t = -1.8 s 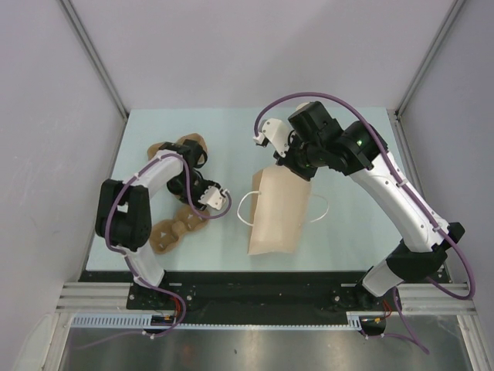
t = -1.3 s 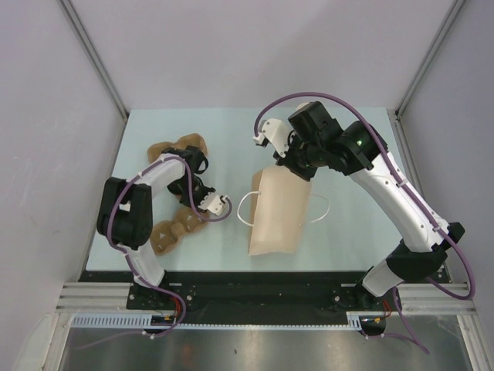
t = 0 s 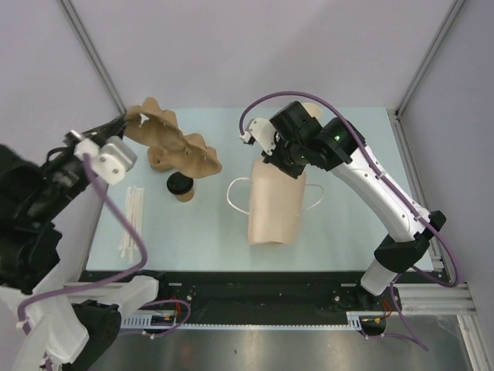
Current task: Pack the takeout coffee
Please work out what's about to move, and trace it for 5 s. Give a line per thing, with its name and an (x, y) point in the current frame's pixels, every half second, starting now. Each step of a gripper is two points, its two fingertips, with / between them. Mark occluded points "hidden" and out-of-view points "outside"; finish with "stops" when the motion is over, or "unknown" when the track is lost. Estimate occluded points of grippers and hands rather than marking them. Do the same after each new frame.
brown paper bag with white handles: (276, 202) (276, 201) (276, 198) (276, 197) (275, 197) (274, 196) (272, 197) (271, 197) (267, 199) (267, 199) (262, 199)
brown pulp cup carrier: (171, 141) (189, 133) (246, 159) (259, 165) (272, 170) (274, 189) (272, 197) (271, 199) (268, 202) (266, 202) (261, 204)
robot's left gripper: (131, 113)/(131, 113) (145, 99)/(145, 99) (219, 129)/(219, 129) (244, 141)/(244, 141) (254, 141)/(254, 141) (263, 166)/(263, 166) (264, 174)/(264, 174) (265, 175)/(265, 175) (257, 179)/(257, 179) (257, 178)/(257, 178) (255, 183)/(255, 183)
robot's right gripper: (284, 168)/(284, 168) (277, 165)/(277, 165) (283, 160)/(283, 160) (285, 159)/(285, 159) (286, 158)/(286, 158) (284, 159)/(284, 159) (279, 163)/(279, 163) (278, 162)/(278, 162) (273, 166)/(273, 166) stops

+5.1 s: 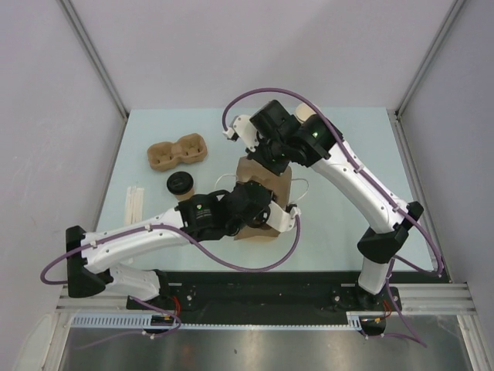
brown paper bag with white handles: (262, 199) (259, 197) (259, 199) (259, 200) (259, 202) (257, 202) (255, 202) (253, 203) (252, 204) (253, 205) (257, 202)
brown pulp cup carrier: (261, 204) (258, 206) (258, 208) (258, 209) (259, 210) (256, 210) (254, 209) (252, 209) (251, 209) (253, 210) (256, 209)
robot's left gripper: (254, 183)/(254, 183) (251, 184)/(251, 184) (254, 185)/(254, 185) (253, 188)/(253, 188) (249, 188)/(249, 188) (249, 180)/(248, 196) (249, 172)/(249, 193) (251, 171)/(251, 193) (232, 150)/(241, 186) (182, 119)/(207, 149) (180, 152)/(204, 172)
robot's right gripper: (269, 166)/(269, 166) (265, 163)/(265, 163) (264, 161)/(264, 161) (261, 165)/(261, 165) (261, 166)/(261, 166) (262, 164)/(262, 164) (261, 163)/(261, 163) (260, 164)/(260, 164) (260, 165)/(260, 165) (268, 165)/(268, 165) (269, 179)/(269, 179)

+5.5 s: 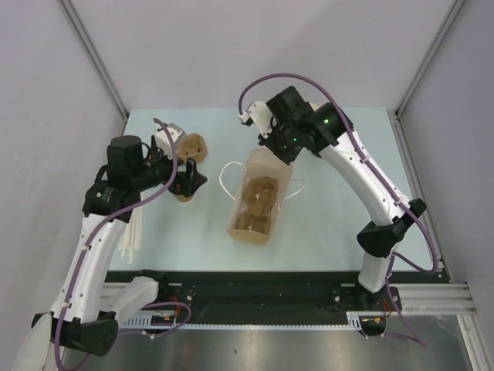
robot's left gripper: (184, 162)/(206, 177) (191, 171)/(211, 186) (188, 171)/(207, 181) (166, 174)/(190, 178) (164, 182)/(188, 180) (164, 182)/(188, 178) (166, 184)/(189, 179) (170, 185)/(192, 180) (172, 185)/(192, 180) (175, 186)/(194, 182) (176, 188)/(195, 185)
robot's right gripper: (279, 157)/(279, 157) (273, 168)/(278, 162) (266, 157)/(281, 140) (273, 154)/(282, 143) stops

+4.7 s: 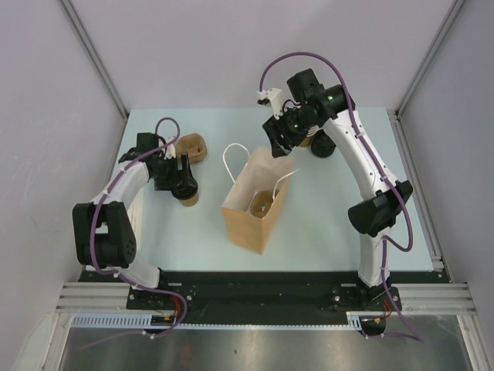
coffee cup with black lid: (186, 191) (186, 191) (188, 172) (191, 153) (208, 149) (229, 151) (246, 165) (255, 185) (255, 192) (251, 195) (247, 198)
robot's left gripper: (176, 189)/(195, 185) (176, 188)/(195, 185) (176, 184)/(195, 183) (179, 144)/(196, 150) (180, 147)/(196, 155) (193, 125)/(207, 145) (248, 155)/(255, 181) (252, 173)/(259, 196) (257, 178)/(262, 202) (249, 179)/(255, 202) (246, 183)/(252, 206)
robot's right gripper: (274, 156)/(284, 145) (274, 156)/(284, 145) (273, 155)/(285, 143) (273, 155)/(284, 134) (265, 168)/(261, 138) (269, 150)/(273, 123) (270, 146)/(277, 128) (270, 150)/(276, 139) (273, 154)/(274, 152) (280, 163)/(280, 163) (284, 177)/(285, 175)

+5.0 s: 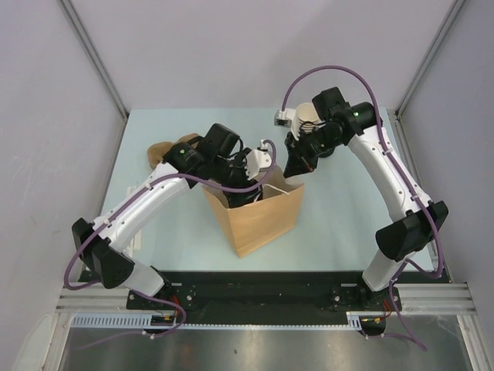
brown paper bag with white handles: (255, 208) (248, 196) (248, 196) (248, 196) (248, 199) (247, 203) (249, 204) (251, 206) (252, 207) (255, 206) (253, 201)
robot's left gripper: (246, 182)/(252, 205) (246, 185)/(251, 208) (246, 185)/(251, 208) (246, 185)/(251, 208) (245, 183)/(251, 205) (246, 177)/(255, 198) (248, 185)/(253, 207) (252, 197)/(252, 220) (250, 200)/(249, 223) (249, 196)/(250, 219) (247, 186)/(250, 211)
robot's right gripper: (284, 176)/(284, 175) (287, 172)/(292, 157) (287, 171)/(292, 156) (275, 174)/(277, 164) (286, 188)/(286, 187) (295, 219)/(293, 207) (296, 158)/(307, 128) (285, 144)/(292, 122) (259, 166)/(258, 149) (261, 166)/(261, 166) (269, 175)/(269, 171)

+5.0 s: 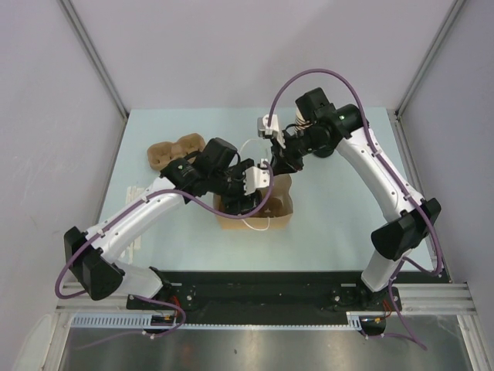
brown paper bag with white handles: (253, 201) (254, 199) (253, 200) (251, 205) (252, 210) (251, 211) (250, 212) (249, 218) (249, 222) (251, 219) (254, 217)
robot's left gripper: (247, 186)/(250, 211) (247, 188)/(250, 212) (240, 192)/(243, 217) (238, 194)/(243, 219) (245, 197)/(248, 222) (253, 196)/(256, 222) (256, 202)/(257, 227) (257, 211)/(256, 236) (259, 208)/(259, 232) (261, 203)/(262, 227) (261, 209)/(260, 234)
robot's right gripper: (269, 175)/(269, 172) (262, 169)/(262, 167) (261, 177)/(261, 177) (260, 176)/(260, 176) (258, 181)/(258, 181) (256, 184)/(256, 184) (256, 184)/(256, 184) (255, 189)/(255, 189) (257, 195)/(257, 195) (260, 193)/(260, 193) (263, 187)/(263, 187)

